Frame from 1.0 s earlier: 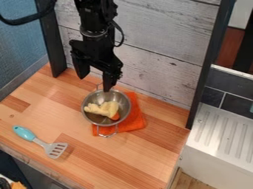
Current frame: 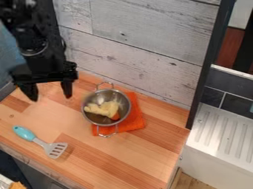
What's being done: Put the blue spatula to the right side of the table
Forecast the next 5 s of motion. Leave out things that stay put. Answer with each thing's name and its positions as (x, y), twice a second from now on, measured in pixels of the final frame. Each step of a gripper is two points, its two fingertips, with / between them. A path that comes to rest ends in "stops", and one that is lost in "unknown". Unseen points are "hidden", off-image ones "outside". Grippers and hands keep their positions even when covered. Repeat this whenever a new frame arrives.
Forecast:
grey spatula with blue handle: (41, 143) (41, 143) (41, 143) (41, 143) (40, 145) (44, 141) (66, 120) (108, 120) (116, 133) (124, 145) (128, 150)
black robot gripper: (35, 100)/(69, 97) (24, 114)/(56, 105) (17, 135)/(47, 120) (16, 143)/(43, 129) (22, 142)/(38, 133) (28, 135)/(40, 129) (52, 109)/(64, 105) (98, 106)/(111, 103) (113, 118)/(125, 118) (129, 130)/(139, 133) (133, 133)/(146, 140)

